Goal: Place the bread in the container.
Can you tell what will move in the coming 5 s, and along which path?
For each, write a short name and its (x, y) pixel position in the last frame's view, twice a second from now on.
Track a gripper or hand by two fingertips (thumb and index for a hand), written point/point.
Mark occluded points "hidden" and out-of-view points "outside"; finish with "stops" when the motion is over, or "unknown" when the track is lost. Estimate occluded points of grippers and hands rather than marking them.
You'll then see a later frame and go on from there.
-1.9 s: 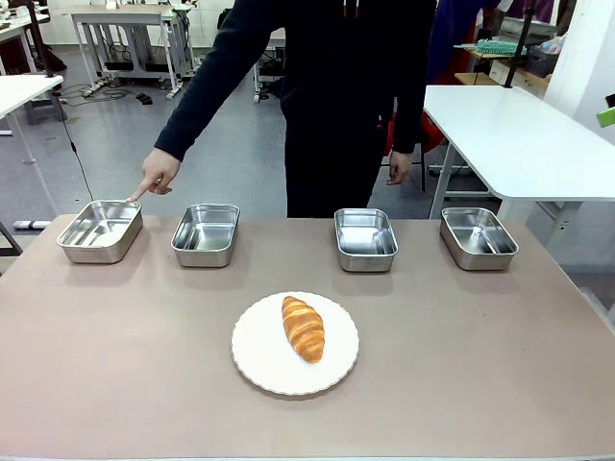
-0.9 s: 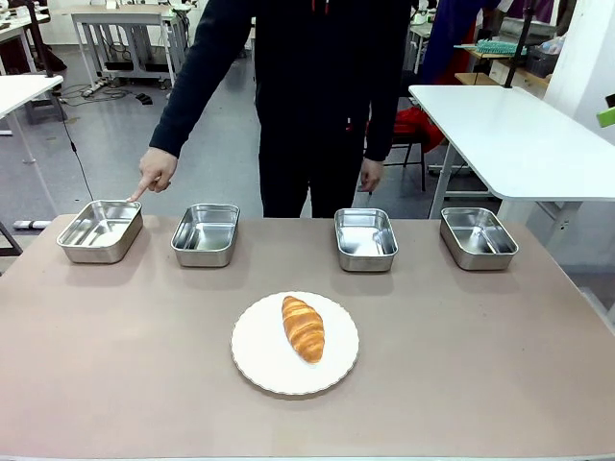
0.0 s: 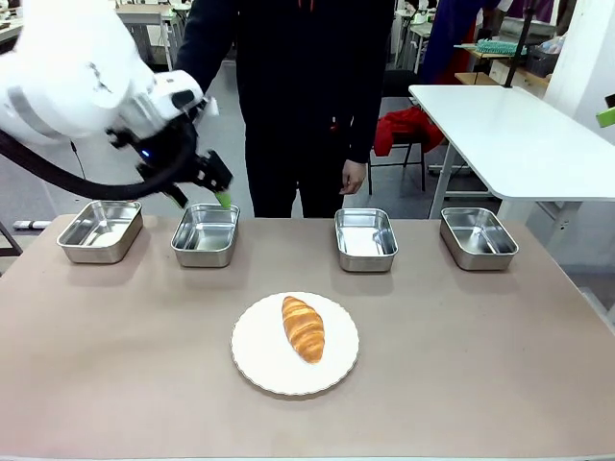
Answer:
robot's left gripper: (225, 203)/(186, 203) (234, 210)/(194, 210) (253, 223)/(210, 223) (299, 269)/(249, 275) (304, 299)/(255, 305) (321, 307)/(273, 313) (327, 316)/(279, 322) (330, 325)/(283, 331) (317, 329)/(290, 332) stops

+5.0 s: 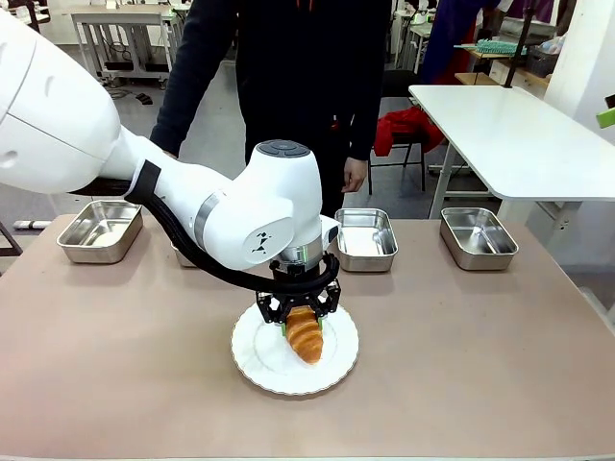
golden croissant: (304, 329) (305, 328) (255, 245) (178, 183) (113, 189) (114, 189) (85, 194) (82, 206) (87, 213) (94, 217) (97, 219)
robot's left gripper: (316, 329)/(289, 332) (315, 328)/(293, 331) (290, 261)/(266, 264) (192, 185)/(168, 188) (134, 192)/(110, 193) (135, 191)/(111, 191) (103, 196)/(82, 197) (96, 214)/(78, 214) (113, 215)/(97, 215) (118, 215)/(93, 215) (119, 216)/(92, 216)

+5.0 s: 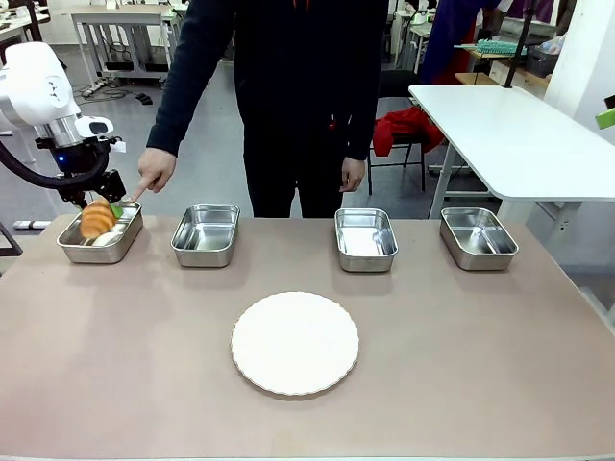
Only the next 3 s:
golden croissant: (97, 219) (104, 232) stops
hand on the left: (156, 189)/(131, 201) (156, 189)/(131, 201) (157, 191)/(130, 199) (208, 187)/(199, 195) (233, 186)/(229, 191) (241, 184)/(238, 189) (246, 182)/(243, 187)
robot's left gripper: (119, 216)/(92, 216) (123, 210)/(91, 211) (124, 211)/(92, 212) (122, 181)/(85, 184) (110, 198)/(68, 197) (89, 240)/(43, 237) (87, 243)/(41, 241)

